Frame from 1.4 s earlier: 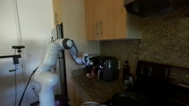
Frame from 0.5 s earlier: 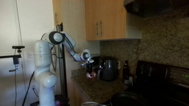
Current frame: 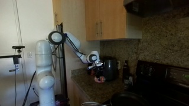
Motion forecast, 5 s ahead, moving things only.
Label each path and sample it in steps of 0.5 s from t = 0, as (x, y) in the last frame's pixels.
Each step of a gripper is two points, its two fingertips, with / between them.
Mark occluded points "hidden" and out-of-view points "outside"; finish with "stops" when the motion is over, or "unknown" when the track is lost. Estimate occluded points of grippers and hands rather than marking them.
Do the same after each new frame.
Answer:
small pink and orange package: (100, 79) (106, 81) (113, 83) (119, 85) (120, 87) stops
gripper: (100, 81)/(101, 80) (107, 83)/(108, 82) (112, 83)/(114, 82) (118, 86)/(120, 85) (118, 90)/(122, 89) (116, 84)/(123, 82) (110, 79)/(116, 77) (107, 78)/(112, 75) (104, 77)/(107, 73) (95, 73)/(97, 69) (94, 73)/(95, 69)

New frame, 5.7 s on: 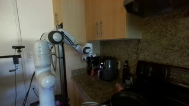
gripper: (91, 68)/(90, 65) (94, 67)/(92, 65) (95, 66)/(93, 64) (98, 65)/(95, 64) (98, 65)/(95, 64) (97, 66)/(94, 65) (96, 66)/(93, 65) (96, 66)/(93, 65) (95, 72)/(92, 70) (96, 68)/(92, 67) (96, 68)/(92, 67)

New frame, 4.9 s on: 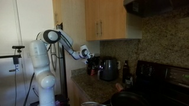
gripper: (95, 68)/(92, 67) (98, 66)/(95, 64) (98, 66)/(96, 65) (98, 66)/(96, 65) (99, 66)/(96, 65) (99, 66)/(97, 66) (99, 68)/(96, 66) (100, 68)/(97, 67) stops

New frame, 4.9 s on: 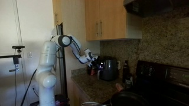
gripper: (100, 69)/(97, 68) (100, 69)/(97, 68) (98, 68)/(95, 67) (94, 57)/(91, 56) (94, 62)/(91, 61) (95, 65)/(93, 63) (98, 69)/(96, 67) (99, 65)/(96, 64) stops

